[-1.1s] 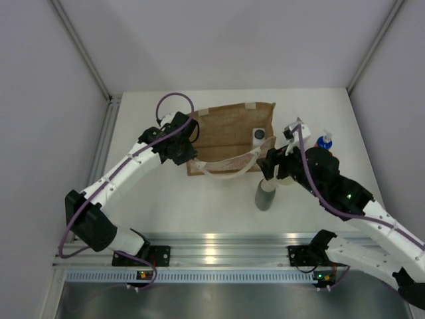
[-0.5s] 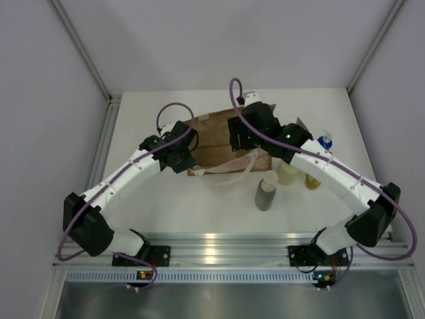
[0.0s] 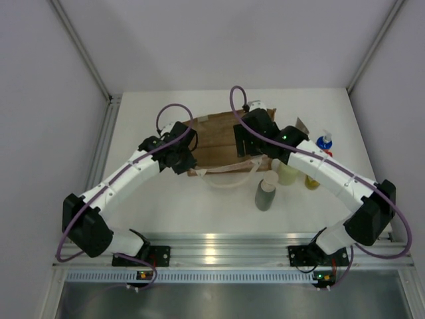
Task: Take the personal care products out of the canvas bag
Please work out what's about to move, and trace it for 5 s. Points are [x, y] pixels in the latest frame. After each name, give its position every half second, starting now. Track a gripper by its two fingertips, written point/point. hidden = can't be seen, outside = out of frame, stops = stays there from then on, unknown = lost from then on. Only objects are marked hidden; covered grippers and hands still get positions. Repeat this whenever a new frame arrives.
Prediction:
white bottle with dark cap: hidden hidden [256, 142] [256, 142] [253, 140] [251, 135] [250, 130] [261, 125] [288, 129] [311, 164] [305, 180]
robot's left gripper: [189, 169]/[194, 166] [192, 168]/[197, 165] [193, 167]/[198, 164] [194, 165]/[199, 162] [191, 162]/[199, 158] [188, 162]/[201, 155] [182, 158]/[203, 147] [169, 146]/[192, 135] [159, 144]/[184, 136] [156, 144]/[182, 139] [154, 144]/[181, 140]
robot's right gripper: [240, 149]/[257, 145] [245, 146]/[263, 142] [250, 139]/[268, 135] [248, 140]/[258, 137] [248, 139]/[257, 136] [245, 132]/[254, 129] [243, 123]/[252, 121] [249, 114]/[259, 112] [290, 121]/[302, 118] [308, 159]/[320, 157] [304, 182]/[316, 181]

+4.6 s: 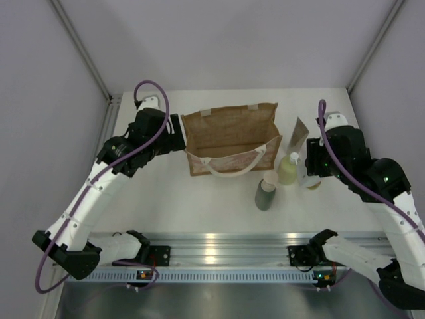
white bottle with dark cap: [311, 169] [304, 181] [299, 192] [295, 196] stops
robot's left gripper: [155, 144]/[181, 139] [155, 144]/[181, 140] [155, 146]/[181, 142] [156, 148]/[182, 145] [157, 149]/[183, 145] [156, 149]/[182, 145] [149, 147]/[176, 142] [128, 144]/[157, 138] [107, 162]/[136, 155] [102, 170]/[131, 163] [103, 169]/[132, 162]
robot's right gripper: [308, 163]/[320, 161] [303, 183]/[315, 182] [298, 184]/[310, 184] [293, 188]/[304, 188] [288, 188]/[299, 188] [285, 183]/[300, 182] [288, 158]/[309, 158] [310, 149]/[340, 149] [342, 163]/[377, 165] [355, 172]/[391, 174] [351, 173]/[386, 176]

